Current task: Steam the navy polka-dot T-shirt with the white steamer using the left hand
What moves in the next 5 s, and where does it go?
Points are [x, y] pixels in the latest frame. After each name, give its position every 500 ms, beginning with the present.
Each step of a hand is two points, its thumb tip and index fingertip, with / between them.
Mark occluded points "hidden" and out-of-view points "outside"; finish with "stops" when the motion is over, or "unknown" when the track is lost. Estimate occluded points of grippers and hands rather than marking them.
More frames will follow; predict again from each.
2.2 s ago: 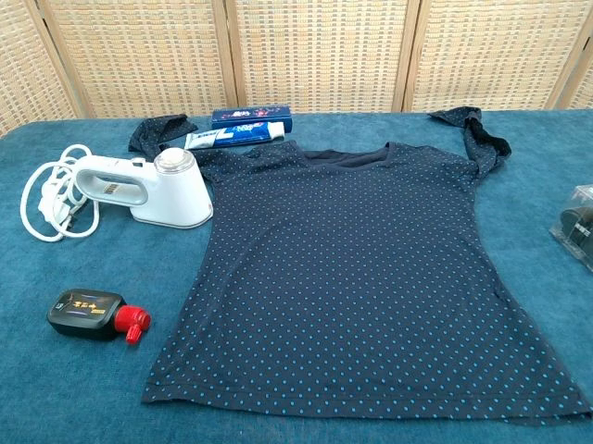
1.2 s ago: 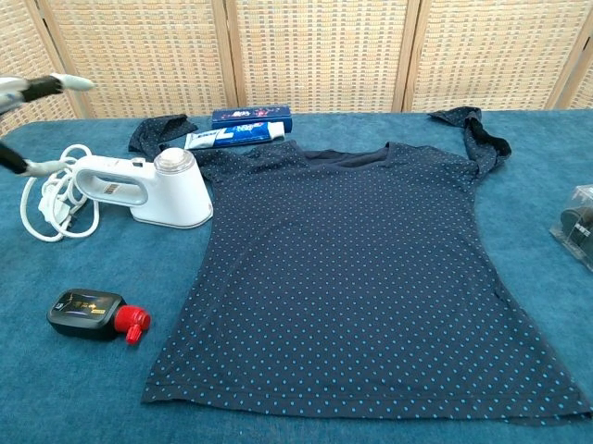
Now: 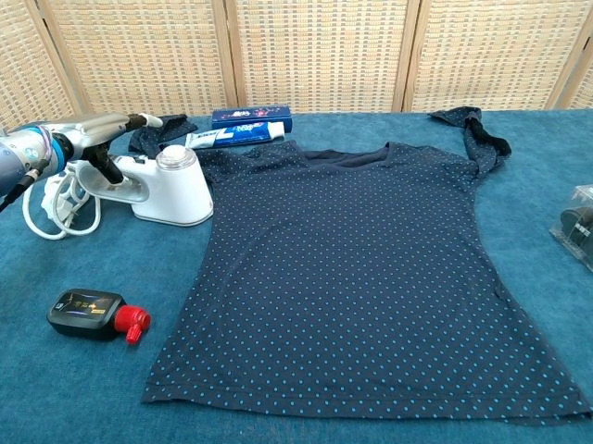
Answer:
white handheld steamer: [145, 186] [146, 178] [147, 155] [179, 133] [260, 154] [332, 211] [354, 249] [348, 263] [308, 249] [276, 238] [306, 267]
left robot hand: [132, 183]/[161, 124] [137, 176]/[167, 125] [134, 152]/[147, 124] [164, 133]/[179, 100] [243, 150]/[264, 119] [314, 202]/[339, 173] [335, 237]/[363, 210] [328, 251]/[357, 227] [291, 237]/[319, 216] [258, 226]/[285, 203] [283, 253]/[313, 231]

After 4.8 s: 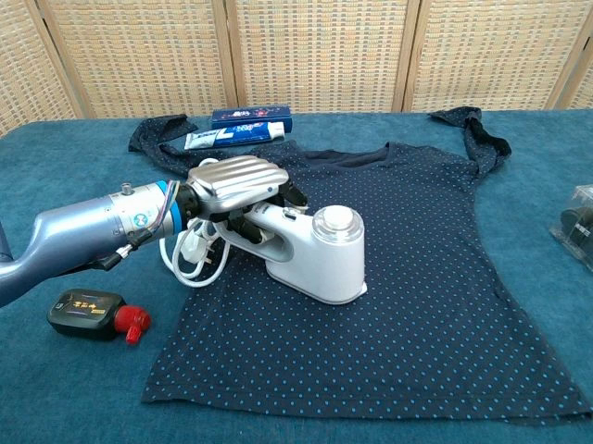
white handheld steamer: [293, 250] [326, 292] [296, 286] [251, 262] [277, 285] [299, 310] [260, 286] [229, 269] [248, 302] [251, 315] [235, 292]
left robot hand: [274, 237]/[301, 214] [296, 278]/[331, 256] [270, 269]/[304, 251] [226, 247]/[259, 229] [250, 269]/[286, 252] [268, 291]/[309, 274] [237, 267]/[272, 250] [207, 253]/[242, 236] [221, 282]/[262, 267] [221, 293]/[262, 278] [205, 274]/[242, 257]

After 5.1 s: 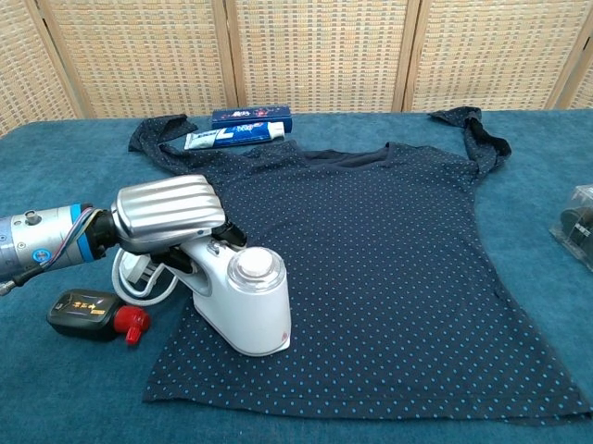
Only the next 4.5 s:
white handheld steamer: [231, 286] [241, 315] [233, 317] [204, 275] [155, 202] [92, 145] [67, 176] [81, 198] [88, 203] [89, 203]
left robot hand: [201, 269]/[237, 252] [207, 296]/[247, 280] [201, 296]/[243, 280] [179, 259]/[215, 240] [134, 192]/[162, 168] [67, 145]/[88, 118] [44, 177]/[64, 150] [65, 199]/[93, 146] [57, 200]/[92, 102] [29, 194]/[61, 84]

